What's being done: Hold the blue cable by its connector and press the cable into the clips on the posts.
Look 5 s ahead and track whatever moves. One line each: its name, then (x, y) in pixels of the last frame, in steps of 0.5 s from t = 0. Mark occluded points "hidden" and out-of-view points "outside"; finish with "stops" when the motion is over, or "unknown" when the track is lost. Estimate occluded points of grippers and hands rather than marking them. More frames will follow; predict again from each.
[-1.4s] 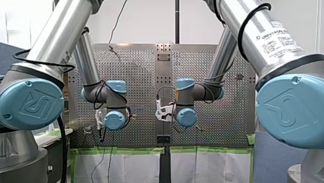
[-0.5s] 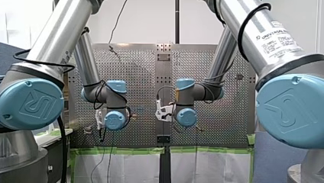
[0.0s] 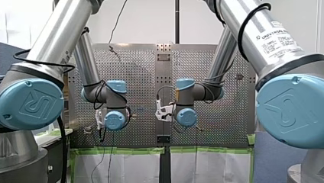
blue cable: (110, 157) (110, 157) (110, 157) (110, 157) (110, 157) (109, 157) (107, 158) (106, 159) (109, 159) (112, 158) (114, 147)
robot's left gripper: (127, 111) (127, 111) (127, 111) (127, 111) (127, 111) (127, 112) (125, 119) (125, 120) (125, 120) (132, 116) (127, 102)
robot's right gripper: (173, 109) (173, 108) (173, 109) (173, 109) (173, 108) (173, 109) (173, 109) (174, 113) (176, 129) (173, 120) (166, 96)

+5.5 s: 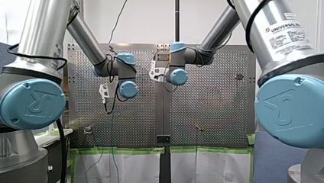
blue cable: (112, 134) (112, 129) (109, 125) (101, 123) (101, 122) (101, 120) (98, 119) (97, 118) (101, 117) (105, 115) (101, 116)
robot's left gripper: (124, 86) (120, 69) (112, 56) (108, 50) (107, 55) (103, 50) (99, 46) (99, 49) stops
robot's right gripper: (163, 75) (161, 64) (159, 66) (156, 60) (153, 57) (148, 57) (147, 52) (147, 52) (148, 52) (149, 53) (154, 54)

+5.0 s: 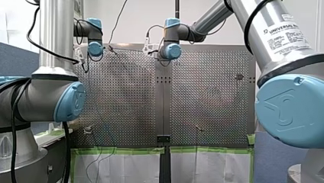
blue cable: (101, 116) (101, 117) (106, 115) (110, 114) (110, 114) (110, 114) (109, 114) (108, 114) (111, 114) stops
robot's left gripper: (99, 50) (99, 51) (100, 54) (100, 54) (101, 55) (101, 56) (99, 55) (101, 56) (105, 50) (108, 49) (106, 47)

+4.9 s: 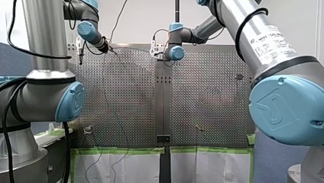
robot's left gripper: (106, 48) (106, 45) (108, 45) (108, 47) (108, 46) (114, 45) (119, 44) (124, 49) (126, 48) stops

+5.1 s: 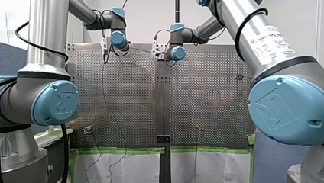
blue cable: (113, 114) (114, 114) (111, 110) (108, 106) (107, 102) (105, 97) (103, 92) (101, 85) (101, 80) (103, 79) (107, 78)
robot's left gripper: (126, 47) (126, 47) (131, 60) (136, 70) (139, 82) (144, 90) (151, 95) (155, 104) (161, 113) (172, 120) (179, 129)
robot's right gripper: (161, 55) (161, 55) (165, 63) (169, 76) (173, 84) (179, 92) (184, 101) (191, 114) (199, 127) (208, 130) (215, 133)

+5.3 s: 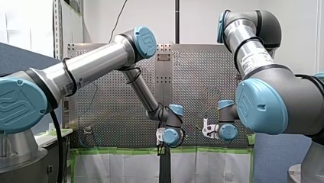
blue cable: (109, 78) (110, 78) (112, 78) (113, 78) stops
robot's left gripper: (182, 134) (183, 137) (184, 134) (185, 133) (188, 136) (189, 131) (188, 130) (187, 130) (187, 129) (187, 136) (185, 137)
robot's right gripper: (219, 132) (219, 136) (220, 134) (225, 134) (225, 133) (229, 133) (231, 132) (232, 131) (231, 130) stops

